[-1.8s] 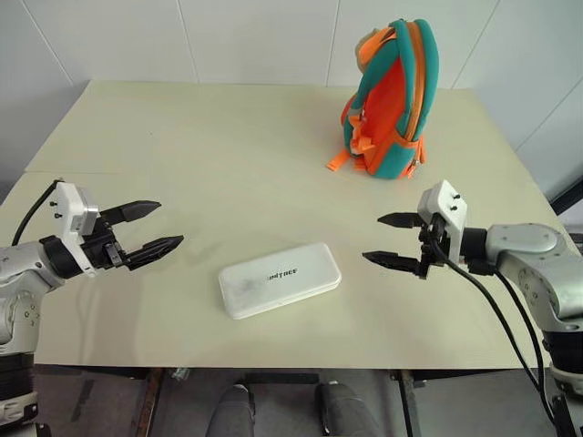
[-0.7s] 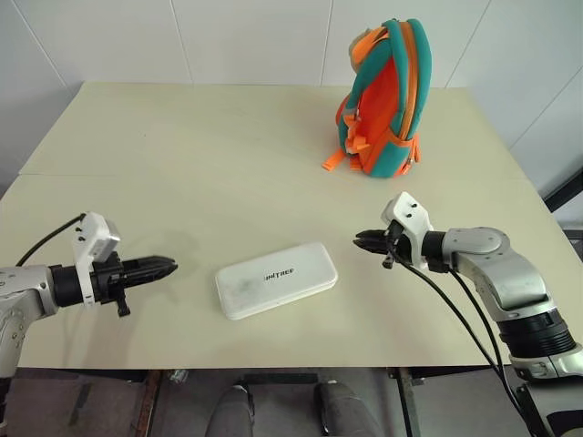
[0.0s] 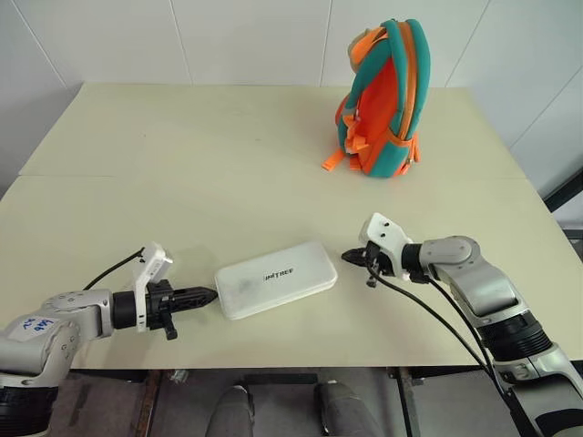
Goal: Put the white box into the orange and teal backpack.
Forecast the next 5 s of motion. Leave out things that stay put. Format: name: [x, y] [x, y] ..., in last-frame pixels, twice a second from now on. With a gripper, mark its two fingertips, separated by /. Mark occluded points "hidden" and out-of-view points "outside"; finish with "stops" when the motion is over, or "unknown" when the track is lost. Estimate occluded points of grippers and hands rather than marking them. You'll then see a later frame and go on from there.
white box: [278, 280] [280, 279] [281, 290] [286, 293] [287, 293] [288, 292] [290, 292] [296, 292] [304, 291] [304, 293] [261, 236]
left gripper: [217, 292]/[218, 295] [219, 286]/[220, 289] [221, 282]/[221, 286] [222, 290]/[223, 292] [230, 284]/[226, 288] [238, 279]/[230, 284] [248, 276]/[235, 282] [263, 276]/[247, 283] [271, 274]/[257, 280] [269, 279]/[259, 282] [227, 228]/[220, 232]
right gripper: [342, 255]/[341, 257] [340, 266]/[339, 268] [344, 292]/[344, 296] [358, 290]/[358, 292] [363, 276]/[359, 290] [368, 262]/[359, 287] [370, 250]/[358, 285] [366, 248]/[354, 282] [366, 245]/[354, 278] [369, 228]/[352, 259] [411, 139]/[385, 158]

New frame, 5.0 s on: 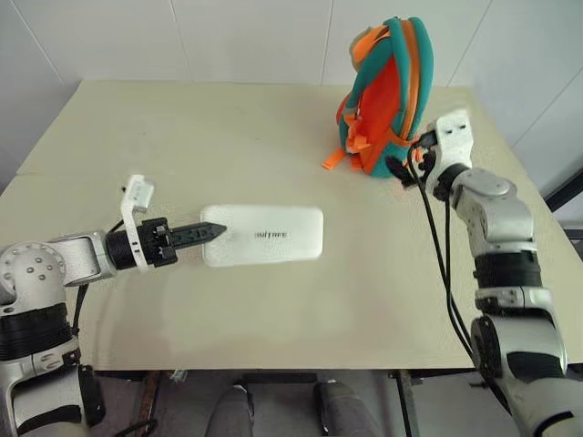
white box: [261, 236] [256, 224] [251, 213] [245, 206] [241, 203] [238, 200] [240, 196] [239, 196] [236, 196] [230, 198] [203, 188]
orange and teal backpack: [387, 102] [389, 100] [392, 99] [399, 110] [399, 133] [400, 156] [398, 161] [399, 161] [398, 161] [396, 160] [375, 162]
beige plush zipper charm: [369, 53] [365, 51] [361, 48] [362, 59] [360, 78] [358, 97] [354, 104] [356, 103] [355, 103] [353, 103] [313, 118]
left gripper: [227, 228]/[220, 232] [221, 218]/[215, 223] [215, 208]/[209, 214] [209, 201]/[204, 207] [206, 197]/[201, 203] [203, 194]/[197, 199] [205, 188]/[200, 195] [204, 190]/[199, 195] [202, 190]/[196, 196] [196, 193]/[191, 200] [169, 183]/[164, 189]
right gripper: [411, 139]/[385, 158] [415, 134]/[393, 152] [418, 129]/[401, 146] [429, 135]/[413, 157] [439, 147]/[413, 170] [449, 159]/[413, 183] [501, 57]/[448, 87] [396, 148]/[356, 173] [353, 167]/[322, 185] [350, 143]/[326, 153] [320, 142]/[305, 146]

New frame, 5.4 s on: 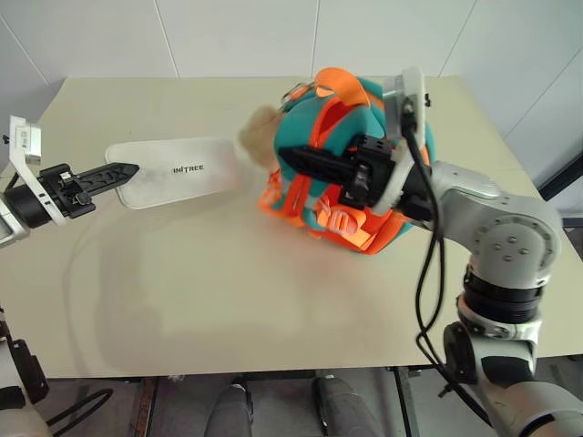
white box: [173, 172] [173, 158] [169, 151] [165, 144] [153, 141] [165, 165] [219, 175] hidden hidden hidden hidden
orange and teal backpack: [351, 166] [330, 200] [332, 202] [334, 203] [336, 201] [338, 199] [339, 196] [337, 192] stops
beige plush zipper charm: [265, 137] [247, 207] [254, 212] [261, 218] [263, 216] [264, 214] [262, 214] [264, 205] [267, 200] [269, 201] [275, 192]
left gripper: [139, 168]/[135, 174] [136, 153]/[131, 160] [122, 151]/[116, 157] [107, 149]/[101, 155] [92, 147]/[83, 147] [105, 167]/[92, 156] [171, 171]/[165, 151] [251, 178]/[251, 162] [236, 171]/[243, 193] [238, 177]/[258, 218] [264, 193]/[274, 213]
right gripper: [286, 153]/[278, 151] [303, 236]/[296, 241] [312, 240]/[306, 243] [322, 243]/[315, 246] [325, 242]/[319, 245] [323, 239]/[317, 242] [321, 236]/[315, 239] [317, 232]/[311, 235] stops

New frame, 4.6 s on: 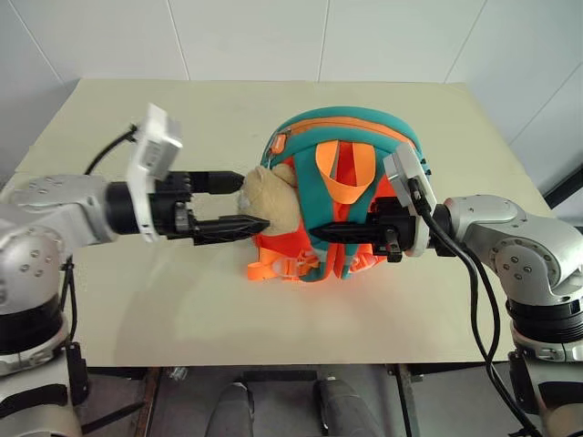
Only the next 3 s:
beige plush zipper charm: [270, 200] [277, 189] [237, 144] [220, 215] [227, 215] [233, 214] [235, 223]
left gripper: [247, 181]/[271, 223] [271, 198]/[275, 209] [223, 156]/[227, 163] [208, 223]/[210, 226] [184, 211]/[193, 223] [160, 200]/[175, 221] [128, 181]/[149, 211]
right gripper: [315, 229]/[309, 232] [314, 229]/[308, 232] [315, 237]/[309, 239] [314, 237]/[308, 239] [362, 235]/[354, 251] [411, 234]/[401, 263] [480, 210]/[462, 248]

